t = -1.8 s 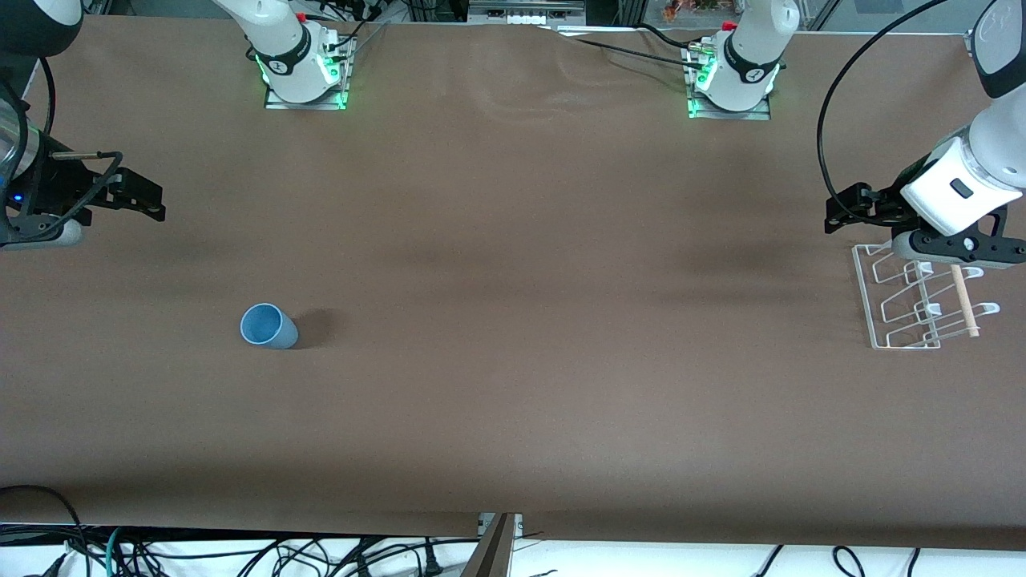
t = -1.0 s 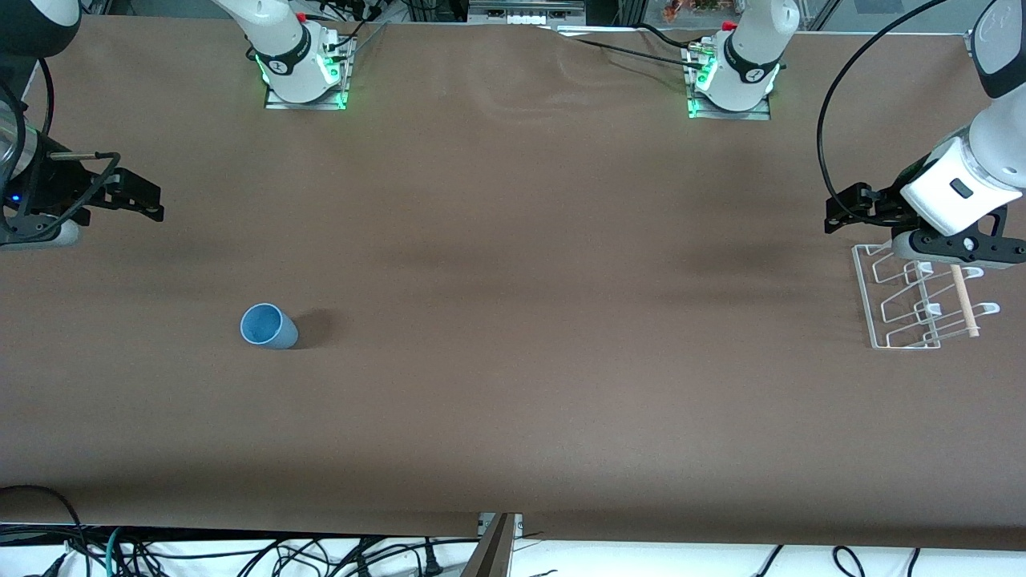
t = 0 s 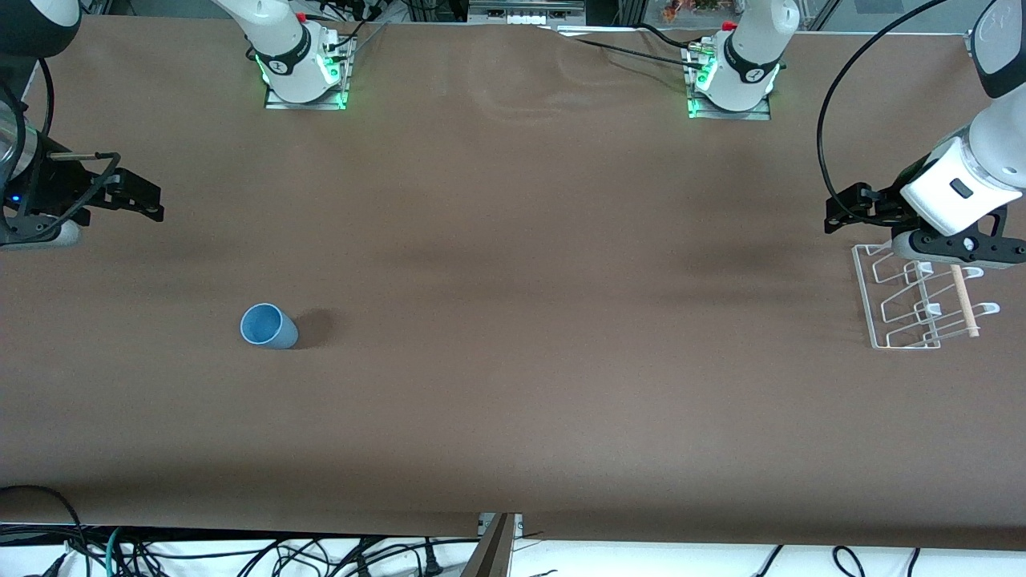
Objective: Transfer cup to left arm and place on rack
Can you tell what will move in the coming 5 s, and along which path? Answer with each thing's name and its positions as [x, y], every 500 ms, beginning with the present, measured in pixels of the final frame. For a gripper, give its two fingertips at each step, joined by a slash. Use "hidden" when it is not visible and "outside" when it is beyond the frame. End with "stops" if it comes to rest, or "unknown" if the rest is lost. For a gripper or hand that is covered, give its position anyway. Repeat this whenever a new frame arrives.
robot's right gripper: [91, 220]/[158, 216] [101, 228]/[166, 224] [133, 261]/[193, 258] [166, 300]/[221, 296] [195, 328]/[245, 325] [213, 332]/[260, 328] [219, 326]/[265, 323] [222, 323]/[265, 320] [237, 323]/[255, 322] [248, 323]/[250, 323] [255, 332]/[257, 332]

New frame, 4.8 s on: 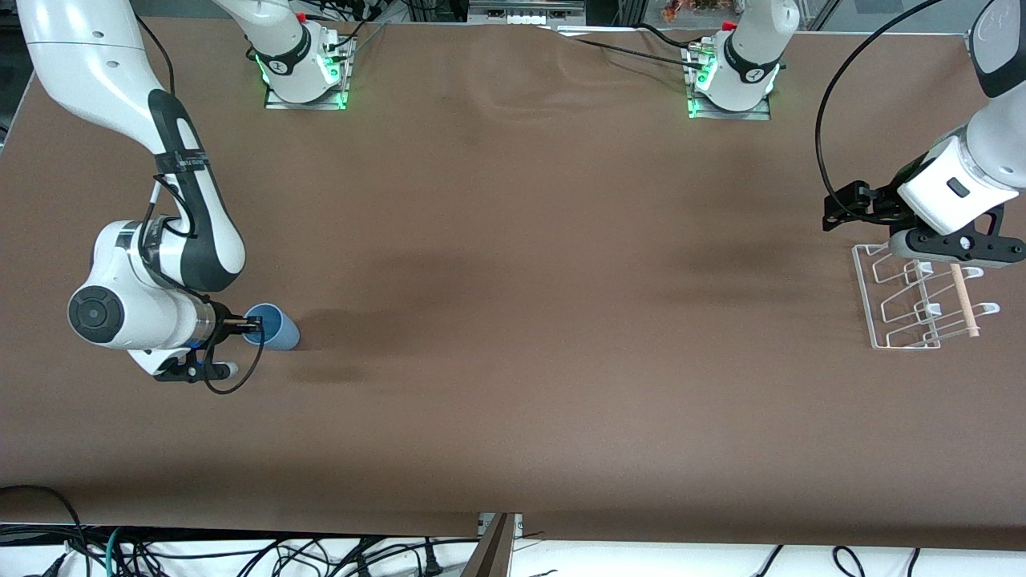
blue plastic cup: [273, 327] [293, 340] [362, 336] [430, 330] [491, 319] [549, 305] [577, 292] [583, 290] [587, 288] [588, 287] [595, 285]
robot's left gripper: [826, 224]/[887, 232] [817, 223]/[878, 231] [807, 223]/[867, 233] [780, 227]/[831, 249] [722, 246]/[754, 284] [685, 263]/[702, 315] [622, 271]/[633, 329] [595, 270]/[603, 327] stops
robot's right gripper: [249, 326]/[251, 326] [271, 339]/[273, 339] [332, 336]/[335, 336] [413, 327]/[415, 327] [480, 314]/[483, 315] [529, 300]/[532, 300] [557, 285]/[559, 286] [564, 283]/[566, 283] [565, 284]/[567, 285] [568, 282]/[570, 282] [564, 280]/[576, 284]

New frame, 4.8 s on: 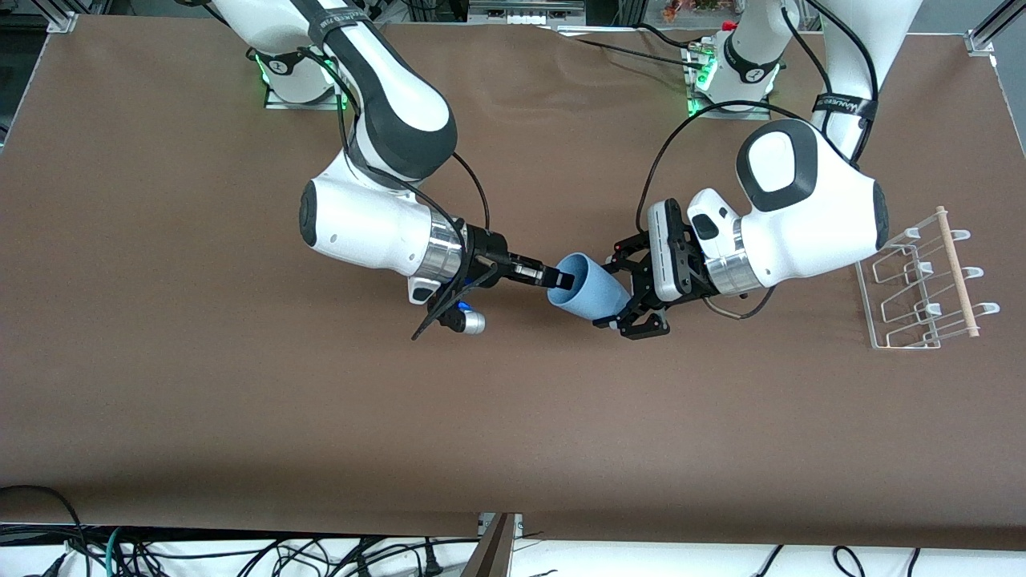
blue plastic cup: [588, 287] [603, 282] [634, 269] [735, 264] [837, 258] [926, 253] [959, 259] [957, 249] hidden hidden [903, 277]
robot's left gripper: [593, 277]/[596, 322] [606, 270]/[608, 316] [642, 253]/[645, 300] [704, 239]/[709, 283] [826, 234]/[839, 279] [913, 223]/[932, 269] [950, 241]/[966, 284] [950, 226]/[975, 261] [947, 229]/[970, 262] [937, 234]/[961, 269] [919, 235]/[959, 268]
robot's right gripper: [568, 282]/[570, 282] [553, 280]/[577, 288] [540, 281]/[573, 292] [490, 286]/[528, 294] [402, 305]/[447, 312] [306, 320]/[359, 321] [218, 318]/[277, 319] [146, 288]/[208, 294] [89, 233]/[157, 240] [85, 226]/[154, 227] [85, 226]/[154, 225]

